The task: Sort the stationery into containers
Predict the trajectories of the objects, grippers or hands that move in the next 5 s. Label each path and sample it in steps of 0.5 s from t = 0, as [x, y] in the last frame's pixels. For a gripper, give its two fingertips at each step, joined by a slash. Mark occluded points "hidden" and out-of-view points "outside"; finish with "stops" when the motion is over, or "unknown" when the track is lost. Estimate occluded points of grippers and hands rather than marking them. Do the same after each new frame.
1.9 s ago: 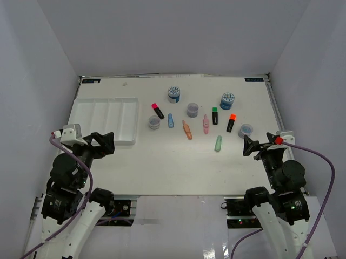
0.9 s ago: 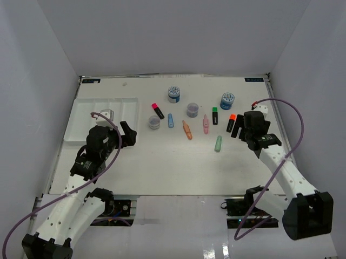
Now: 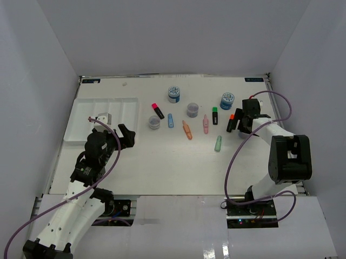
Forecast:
clear jar of bluish paper clips: [245, 131] hidden hidden [157, 144] [158, 145] [158, 145] [158, 145] [158, 145] [158, 144] hidden hidden
robot's left gripper: [117, 134]/[134, 132] [118, 134]/[134, 132] [117, 134]/[134, 132] [115, 133]/[132, 131] [120, 128]/[137, 126] [140, 138]/[156, 136] [148, 143]/[164, 142] [151, 144]/[166, 144] [152, 143]/[164, 142] [146, 125]/[158, 124] [97, 104]/[108, 98]
robot's right gripper: [236, 128]/[253, 133] [235, 126]/[247, 128] [171, 132]/[181, 125] [154, 148]/[164, 138] [165, 143]/[178, 132] [212, 135]/[229, 129] [219, 138]/[237, 134] [219, 139]/[237, 135] [218, 141]/[236, 136] [215, 142]/[232, 136] [209, 144]/[225, 137]

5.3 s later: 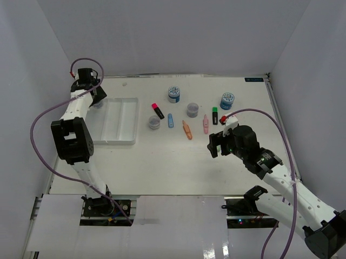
clear jar of pale paper clips: [154, 122] [154, 122] [154, 122] [154, 122] [154, 123] [155, 121] [136, 114] [101, 113] [98, 117] stops
robot's left gripper: [92, 104]/[102, 98] [93, 108]/[104, 100] [101, 104]/[115, 97] [152, 111]/[167, 112] [150, 118]/[165, 119] [150, 124]/[162, 124] [142, 114]/[153, 113] [93, 117]/[103, 110] [93, 120]/[103, 114] [91, 120]/[105, 111] [100, 118]/[114, 109]
robot's right gripper: [208, 145]/[223, 138] [207, 146]/[222, 140] [208, 145]/[223, 138] [209, 144]/[225, 137] [210, 145]/[226, 138] [210, 145]/[226, 138] [210, 145]/[226, 138] [210, 148]/[225, 140] [210, 149]/[225, 141] [209, 149]/[224, 142] [194, 129]/[209, 122]

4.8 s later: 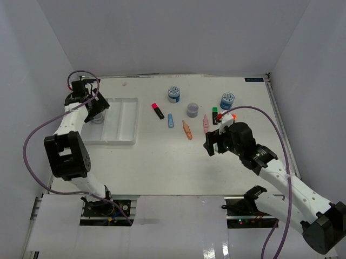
clear jar of purplish paper clips: [192, 110] [192, 110] [192, 110] [193, 113] hidden hidden [156, 146] [156, 146] [156, 146] [156, 146] [134, 135]
robot's left gripper: [94, 117]/[107, 108] [110, 124]/[125, 118] [115, 129]/[131, 125] [116, 130]/[132, 127] [116, 131]/[132, 128] [115, 135]/[131, 131] [121, 135]/[136, 131] [144, 138]/[160, 138] [147, 142]/[164, 143] [149, 146]/[164, 146] [140, 138]/[152, 137]
robot's right gripper: [204, 145]/[219, 137] [185, 109]/[200, 104] [186, 108]/[200, 104] [187, 110]/[197, 106] [165, 127]/[173, 119] [151, 148]/[158, 138] [165, 144]/[176, 130] [198, 148]/[214, 140] [201, 148]/[217, 140] stops

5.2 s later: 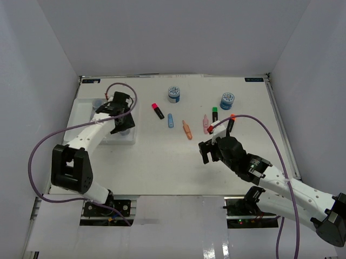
clear jar of purplish paper clips: [124, 129] [93, 127] [96, 127] hidden hidden hidden hidden hidden hidden hidden hidden
blue tub with patterned lid: [227, 101] [227, 101] [227, 101] [227, 101] [227, 101] [227, 101] [227, 102] [224, 105] [190, 121] [162, 147] [161, 147]
robot's left gripper: [118, 131]/[130, 127] [86, 131]/[97, 124] [89, 132]/[102, 123] [91, 130]/[105, 120] [115, 128]/[131, 123] [117, 134]/[133, 129] [117, 135]/[133, 131] [118, 136]/[133, 131] [115, 131]/[131, 126] [117, 131]/[133, 127] [136, 135]/[153, 133]
robot's right gripper: [200, 150]/[216, 142] [200, 153]/[214, 144] [199, 154]/[214, 145] [186, 118]/[202, 110] [202, 92]/[218, 89] [219, 91]/[235, 90] [219, 97]/[233, 96] [219, 100]/[231, 98] [167, 133]/[176, 124] [153, 150]/[162, 137] [176, 133]/[189, 120]

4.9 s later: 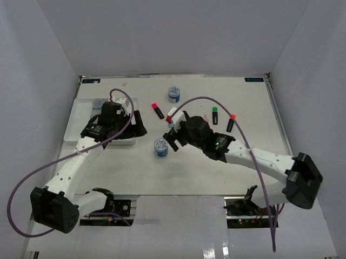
blue tub with patterned lid: [161, 147] [161, 147] [161, 147] [158, 146] [127, 123] [83, 102] [82, 106] stops
robot's left gripper: [130, 134]/[146, 132] [151, 143]/[168, 145] [151, 145]/[168, 147] [154, 146]/[168, 147] [121, 125]/[135, 121] [66, 103]/[77, 95] [75, 109]/[84, 102] [74, 107]/[86, 97] [97, 86]/[113, 80] [156, 88]/[171, 90] [165, 90]/[179, 93]
robot's right gripper: [167, 138]/[179, 124] [207, 140]/[223, 132] [207, 141]/[223, 133] [207, 141]/[223, 133] [204, 143]/[219, 134] [200, 146]/[214, 136] [199, 148]/[212, 138] [198, 149]/[212, 139] [199, 148]/[213, 138] [200, 146]/[214, 136] [198, 149]/[212, 139]

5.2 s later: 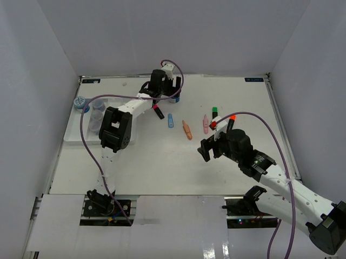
blue tub with patterned lid and white label: [174, 94] [174, 94] hidden hidden hidden [79, 121] stops
robot's left gripper: [167, 87]/[180, 90] [169, 92]/[181, 95] [168, 92]/[179, 95] [114, 87]/[127, 82] [70, 120]/[79, 110] [71, 123]/[79, 113] [70, 122]/[80, 109] [112, 100]/[127, 91] [152, 112]/[167, 108] [150, 115]/[162, 110] [153, 115]/[157, 113]
robot's right gripper: [198, 149]/[211, 139] [198, 150]/[212, 140] [198, 151]/[211, 141] [197, 154]/[209, 143] [198, 155]/[209, 143] [198, 155]/[210, 143] [198, 155]/[210, 143] [198, 154]/[210, 143] [200, 155]/[212, 144] stops

